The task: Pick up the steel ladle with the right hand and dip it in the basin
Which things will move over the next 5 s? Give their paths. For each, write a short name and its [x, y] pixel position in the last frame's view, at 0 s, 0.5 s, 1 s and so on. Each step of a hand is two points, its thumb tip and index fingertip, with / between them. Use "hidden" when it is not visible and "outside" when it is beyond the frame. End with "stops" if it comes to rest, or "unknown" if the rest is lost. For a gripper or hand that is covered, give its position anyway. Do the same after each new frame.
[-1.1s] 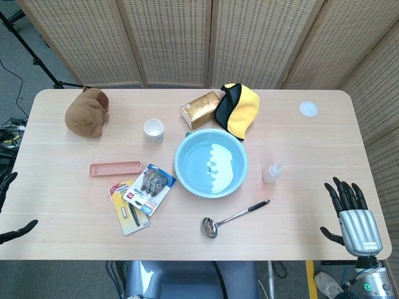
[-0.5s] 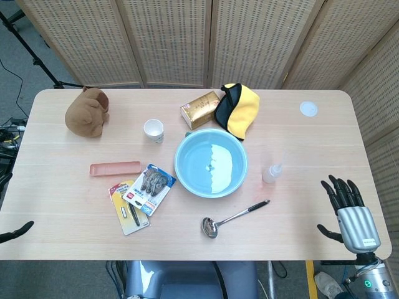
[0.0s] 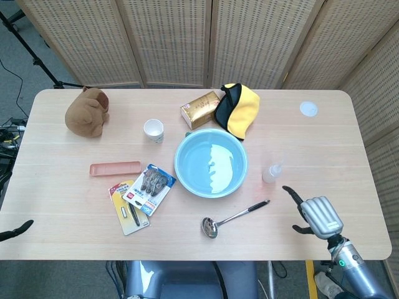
steel ladle with black handle: [233, 218] [233, 218] [233, 218] [233, 218] [233, 218] [234, 220] [239, 219] [245, 217] [243, 205] [236, 169] [237, 148]
left robot hand: [32, 221]/[11, 173] [33, 221]/[12, 172] [34, 220]/[12, 171] [34, 219]/[13, 170] [35, 218]/[14, 169] [35, 217]/[15, 169] [36, 218]/[17, 170] stops
right robot hand: [293, 226]/[283, 187] [272, 222]/[261, 196] [261, 217]/[251, 199] [257, 212]/[249, 199] [256, 210]/[249, 201] [256, 211]/[251, 203] [262, 211]/[258, 205] [271, 210]/[268, 205] [269, 198]/[266, 193] [261, 166]/[258, 156] [257, 148]/[255, 135]

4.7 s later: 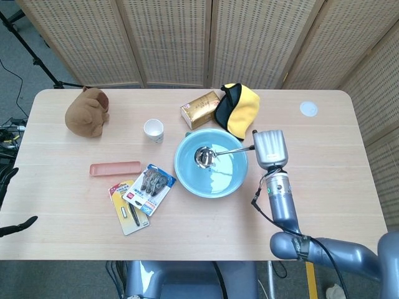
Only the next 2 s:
steel ladle with black handle: [234, 151] [239, 146] [243, 146] [244, 159] [245, 159]
left robot hand: [37, 217]/[18, 168] [38, 216]/[20, 167] [40, 215]/[22, 167] [42, 217]/[26, 168] [43, 218]/[28, 169]
right robot hand: [258, 150]/[255, 137] [256, 146]/[254, 133] [256, 145]/[255, 133] [259, 157]/[258, 146] [262, 158]/[261, 147]

